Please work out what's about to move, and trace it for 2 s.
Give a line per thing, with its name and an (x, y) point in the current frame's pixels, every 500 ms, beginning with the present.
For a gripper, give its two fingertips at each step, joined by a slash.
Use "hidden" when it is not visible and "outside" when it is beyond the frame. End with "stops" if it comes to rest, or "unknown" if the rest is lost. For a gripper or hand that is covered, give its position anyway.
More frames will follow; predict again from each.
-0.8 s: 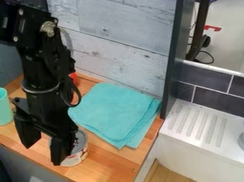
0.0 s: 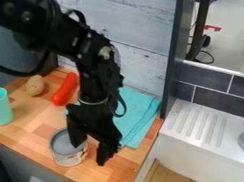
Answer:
tin can: (69, 146) (69, 146) (66, 146) (47, 139) (20, 130)
black robot gripper: (77, 146)/(101, 164) (89, 153)/(112, 169) (87, 155)/(110, 169) (61, 148)/(82, 160) (27, 135)/(47, 146)

